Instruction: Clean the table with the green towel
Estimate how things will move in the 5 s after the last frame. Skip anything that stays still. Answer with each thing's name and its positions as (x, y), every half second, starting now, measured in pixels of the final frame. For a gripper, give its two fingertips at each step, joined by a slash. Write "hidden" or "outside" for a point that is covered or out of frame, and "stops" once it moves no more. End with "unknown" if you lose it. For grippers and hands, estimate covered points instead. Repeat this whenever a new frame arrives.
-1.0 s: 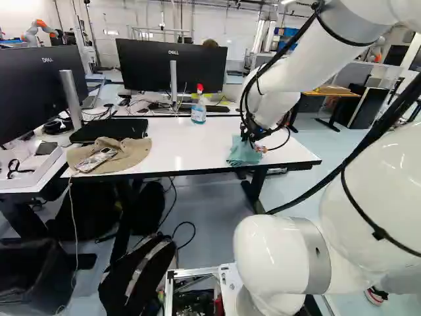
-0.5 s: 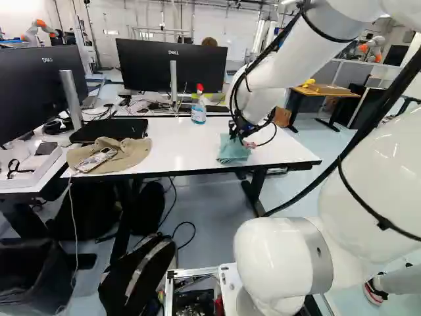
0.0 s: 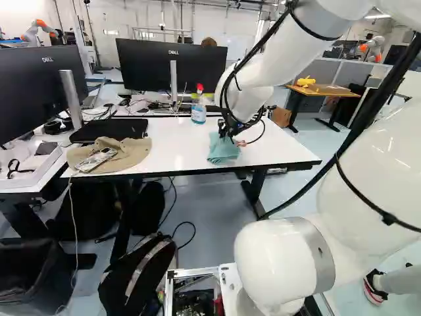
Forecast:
green towel: (223, 148) (213, 147) (202, 147) stops
robot's right gripper: (221, 138)/(225, 139) (211, 137)/(214, 138) (200, 136)/(203, 136) (193, 136)/(204, 136) (186, 134)/(213, 135) (191, 129)/(218, 131) (201, 129)/(228, 132) (212, 129)/(239, 133) (221, 130)/(248, 135) stops

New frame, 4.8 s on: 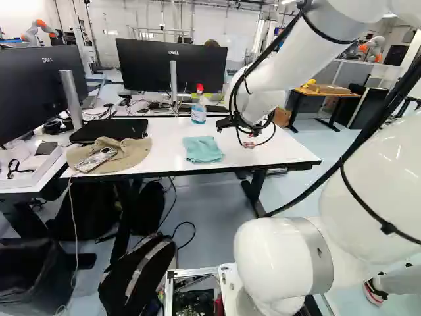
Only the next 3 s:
robot's right gripper: (221, 132)/(248, 136) (220, 134)/(247, 137) (220, 137)/(247, 140) (218, 141)/(246, 142) (217, 143)/(245, 143) stops

